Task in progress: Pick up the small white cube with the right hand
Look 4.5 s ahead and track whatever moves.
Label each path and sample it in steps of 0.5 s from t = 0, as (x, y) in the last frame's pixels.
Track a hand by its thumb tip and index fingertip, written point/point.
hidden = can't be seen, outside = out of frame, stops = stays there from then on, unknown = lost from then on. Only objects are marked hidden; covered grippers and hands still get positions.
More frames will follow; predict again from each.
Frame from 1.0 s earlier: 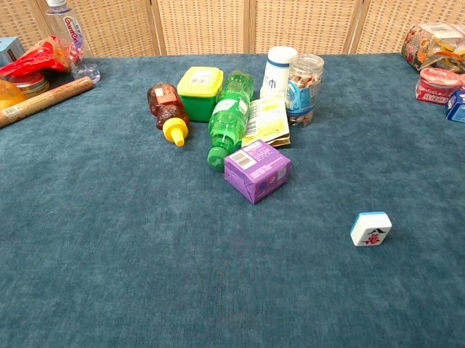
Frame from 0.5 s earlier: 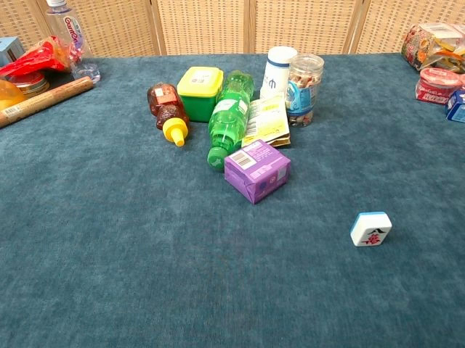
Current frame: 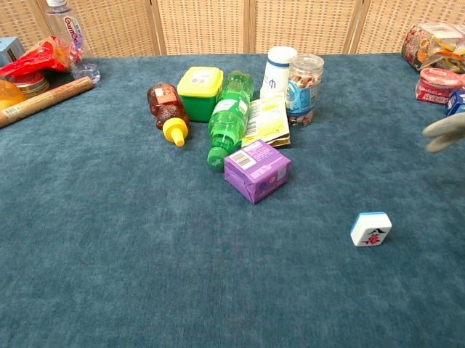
white and blue mahjong tile: (371, 229) (371, 229) (371, 229) (371, 229) (371, 229) (371, 229) (371, 230) (373, 230) (369, 211) (362, 166)
five-fingered robot hand: (464, 228)/(429, 149) (426, 248)/(375, 169) (398, 257)/(356, 190) (389, 252)/(355, 195) (378, 250)/(354, 202) (372, 248)/(357, 208) (371, 248)/(369, 213) (370, 245)/(381, 216) (363, 228)/(378, 198) (355, 186)/(373, 152)

